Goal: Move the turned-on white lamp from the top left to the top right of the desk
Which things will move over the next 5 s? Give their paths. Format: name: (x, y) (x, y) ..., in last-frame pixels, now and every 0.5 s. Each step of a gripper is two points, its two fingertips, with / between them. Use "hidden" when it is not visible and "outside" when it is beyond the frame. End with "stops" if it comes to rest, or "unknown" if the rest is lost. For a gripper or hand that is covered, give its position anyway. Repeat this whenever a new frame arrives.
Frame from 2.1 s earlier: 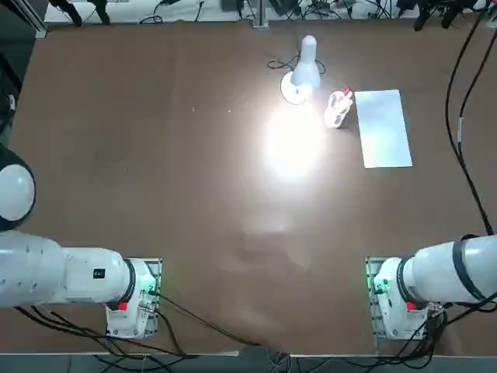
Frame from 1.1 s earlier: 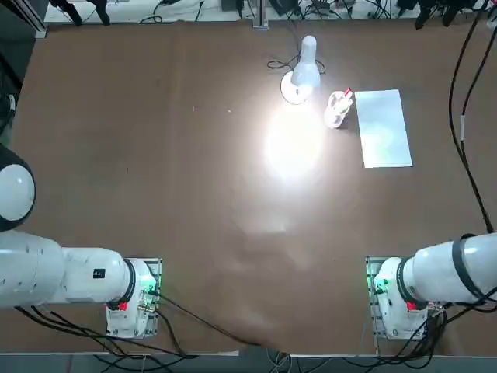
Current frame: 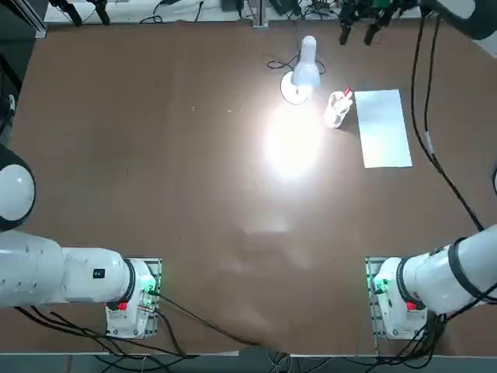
white desk lamp: (302, 74) (302, 74) (302, 74) (302, 74) (302, 74) (305, 70) (311, 63) (317, 55) (339, 33) (395, 25) (428, 38)
right gripper: (342, 44)/(367, 44) (306, 46)/(330, 48) (301, 44)/(325, 46) (300, 46)/(321, 48) (299, 48)/(318, 50) (302, 43)/(321, 45) (310, 31)/(329, 33) (318, 19)/(337, 21) outside outside (428, 3)/(446, 5)

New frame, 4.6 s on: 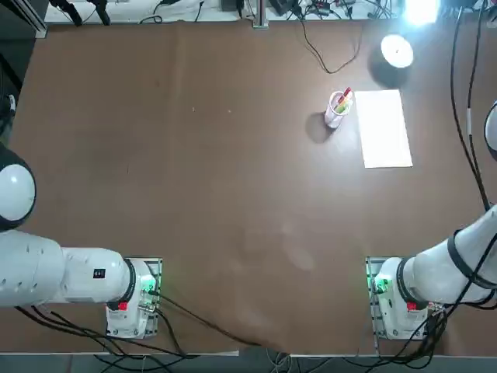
white desk lamp: (410, 25) (434, 43) (428, 46) (427, 48) (426, 50) (424, 51) (424, 52) stops
right gripper: outside (428, 3)/(446, 5) (433, 11)/(451, 16) (435, 15)/(452, 21) (435, 18)/(451, 24) (433, 21)/(450, 28) (433, 22)/(449, 29) (432, 23)/(448, 31) (431, 25)/(447, 33) (429, 27)/(445, 36) (429, 27)/(445, 36)

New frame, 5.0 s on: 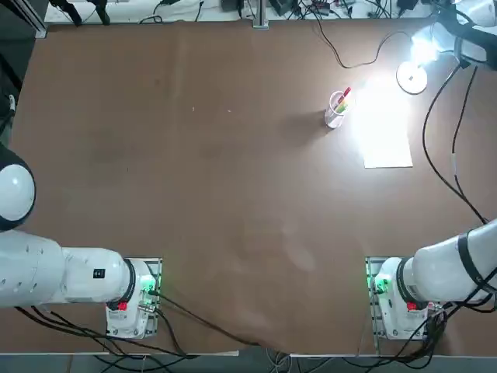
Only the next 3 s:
right gripper: (429, 27)/(445, 36) (428, 27)/(443, 37) (428, 23)/(447, 35) (431, 17)/(454, 28) (437, 9)/(465, 14) (440, 13)/(467, 17) (440, 33)/(467, 37)

